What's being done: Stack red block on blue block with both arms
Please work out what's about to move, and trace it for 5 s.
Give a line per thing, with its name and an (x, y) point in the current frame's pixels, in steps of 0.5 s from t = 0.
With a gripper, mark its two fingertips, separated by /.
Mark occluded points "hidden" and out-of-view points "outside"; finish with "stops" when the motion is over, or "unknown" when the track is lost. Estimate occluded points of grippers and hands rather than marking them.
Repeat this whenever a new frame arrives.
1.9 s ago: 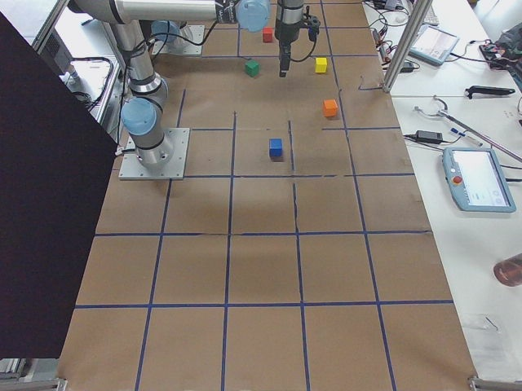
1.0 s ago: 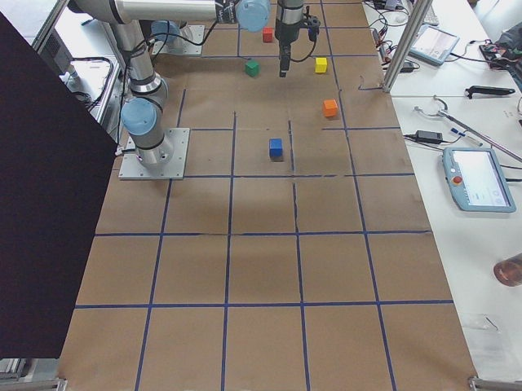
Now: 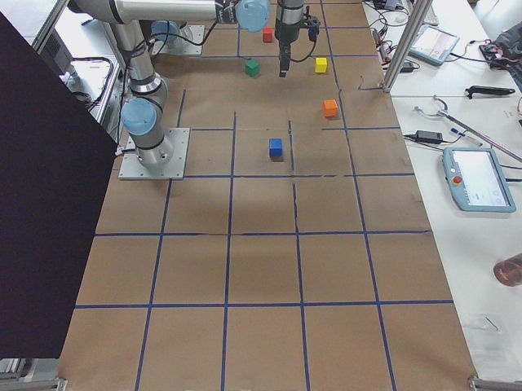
red block: (268, 35) (268, 35) (268, 35) (268, 35) (268, 35) (268, 35) (268, 35) (268, 35) (269, 32) (274, 41) (281, 62)
robot's left gripper: outside outside outside/(260, 1) (268, 6)/(265, 15) (273, 17)/(271, 27) (270, 24)/(269, 33) (268, 28)/(267, 37) (268, 30)/(268, 37) (270, 26)/(271, 32) (278, 30)/(279, 36) (292, 58)/(293, 65)

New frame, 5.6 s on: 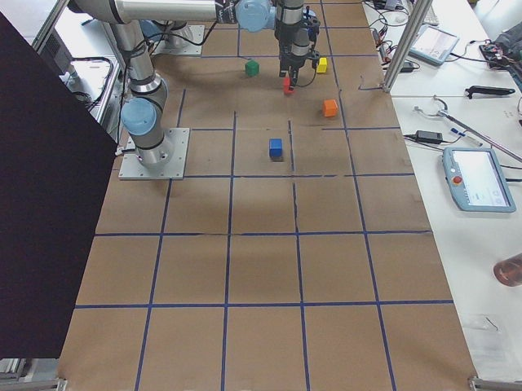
robot's left gripper: (290, 80)/(290, 87) (290, 83)/(290, 90) (292, 76)/(291, 88) (290, 41)/(291, 53) outside outside outside outside stops
robot's right gripper: (282, 60)/(282, 76) (282, 60)/(282, 76) (282, 60)/(282, 76) (282, 59)/(282, 75) (283, 58)/(283, 74) (290, 50)/(289, 67) (291, 49)/(291, 64) (291, 60)/(291, 73) (288, 74)/(288, 86) (290, 78)/(289, 91) (291, 82)/(290, 91)

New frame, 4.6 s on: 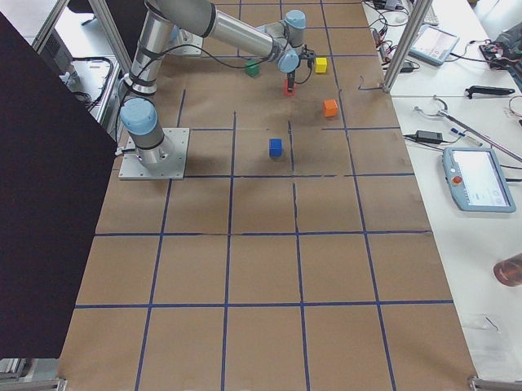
red block: (289, 87) (289, 87) (292, 83) (294, 73) (291, 72) (285, 86) (281, 100) (279, 116) (278, 132) (278, 136) (278, 138)
robot's right gripper: (290, 79)/(289, 91) (291, 82)/(290, 90) (292, 80)/(291, 88) (296, 69)/(295, 77) (297, 62)/(296, 70) (288, 77)/(288, 86) (275, 102)/(275, 113) (273, 117)/(273, 127) (277, 126)/(277, 136) (277, 130)/(277, 140) (277, 133)/(278, 143)

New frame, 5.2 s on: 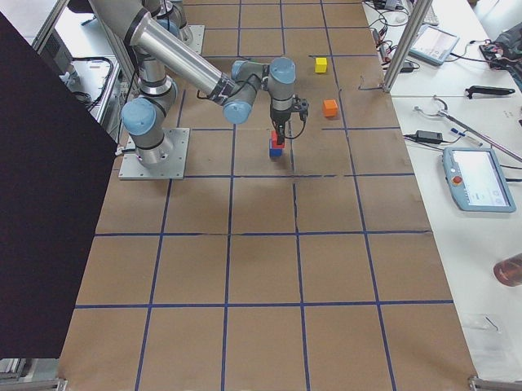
robot's right gripper: (279, 134)/(279, 144) (279, 132)/(280, 142) (279, 132)/(280, 142) (278, 132)/(279, 143) (277, 132)/(278, 143) (276, 133)/(277, 143) (276, 133)/(276, 143) (277, 131)/(277, 145) (278, 125)/(278, 142) (280, 103)/(280, 120) (281, 69)/(281, 86)

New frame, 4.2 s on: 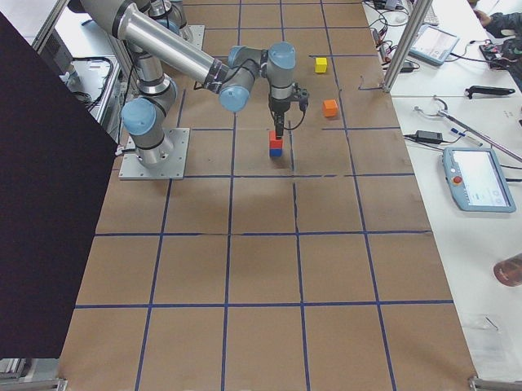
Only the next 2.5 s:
robot's right gripper: (278, 118)/(278, 135) (282, 87)/(283, 104) (278, 62)/(278, 79) (280, 57)/(281, 74) stops

